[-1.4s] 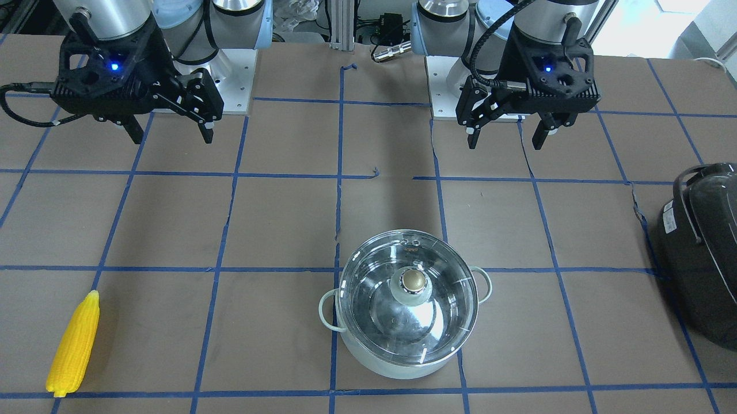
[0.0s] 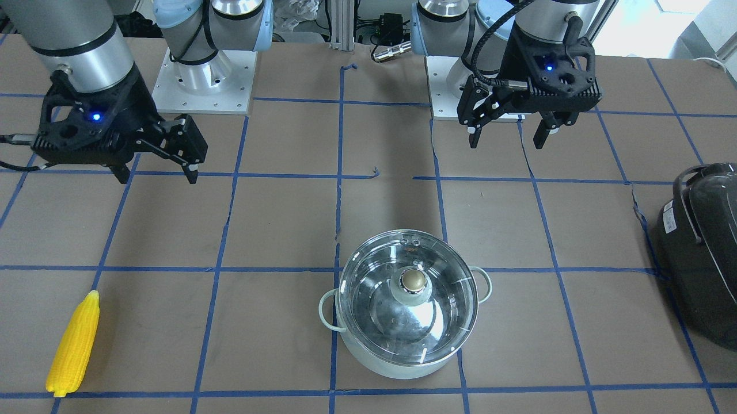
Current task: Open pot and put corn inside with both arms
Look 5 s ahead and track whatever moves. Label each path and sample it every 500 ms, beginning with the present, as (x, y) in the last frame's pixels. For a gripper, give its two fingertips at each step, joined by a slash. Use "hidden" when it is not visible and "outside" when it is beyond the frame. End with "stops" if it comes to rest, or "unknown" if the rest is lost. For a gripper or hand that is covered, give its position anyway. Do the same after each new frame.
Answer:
yellow corn cob: (74, 344) (74, 344) (74, 344) (74, 344) (74, 344) (73, 343) (72, 343) (103, 332) (139, 319) (178, 305) (245, 285)
glass pot lid with knob: (409, 296) (409, 296) (409, 296) (409, 296) (409, 296) (409, 296) (409, 296) (409, 296) (409, 296) (413, 296) (467, 296)
robot's left gripper: (534, 146)/(475, 145) (534, 146)/(475, 146) (534, 147)/(475, 146) (533, 149)/(475, 149) (525, 170)/(467, 169) (498, 213)/(442, 215) (466, 248)/(413, 250) (448, 272)/(396, 274) (432, 283)/(384, 283) (422, 286)/(394, 286) (455, 284)/(426, 284)
robot's right gripper: (194, 179)/(132, 179) (147, 245)/(86, 242) (110, 289)/(53, 284) (99, 328)/(47, 324) (96, 353)/(48, 350) (97, 355)/(53, 352) (93, 353)/(62, 351) (89, 335)/(71, 334) (145, 316)/(124, 318) (201, 312)/(180, 315) (259, 295)/(238, 298)

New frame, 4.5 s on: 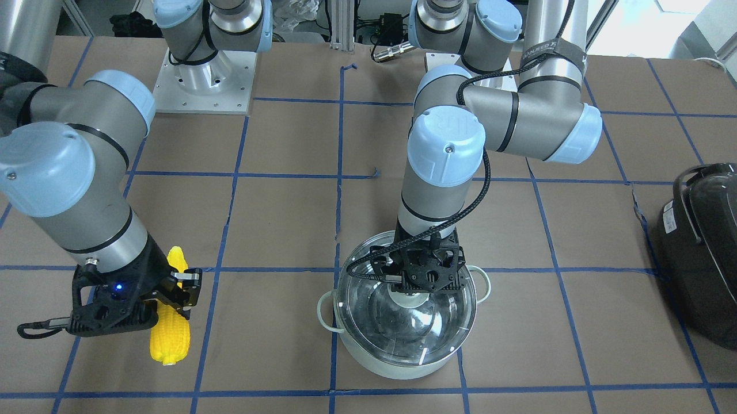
yellow corn cob: (172, 307) (239, 286) (304, 271) (365, 268) (404, 269) (407, 279) (407, 294) (408, 308) stops
glass pot lid with knob: (409, 296) (462, 296) (511, 296) (553, 298) (575, 295) (566, 287) stops
robot's left gripper: (422, 286)/(394, 286) (446, 283)/(417, 284) (540, 283)/(511, 283) (595, 285)/(569, 280) (588, 290)/(564, 284) (581, 282)/(559, 276) (592, 283)/(555, 272) (613, 275)/(569, 261) (595, 221)/(545, 213) (545, 168)/(487, 165) (529, 154)/(471, 151)
robot's right gripper: (197, 312)/(176, 316) (254, 297)/(233, 300) (316, 273)/(297, 274) (381, 266)/(361, 265) (417, 279)/(398, 277) (425, 282)/(391, 277) (431, 275)/(380, 269) (335, 259)/(274, 258) (244, 198)/(181, 199) (227, 153)/(160, 157) (218, 146)/(153, 152)

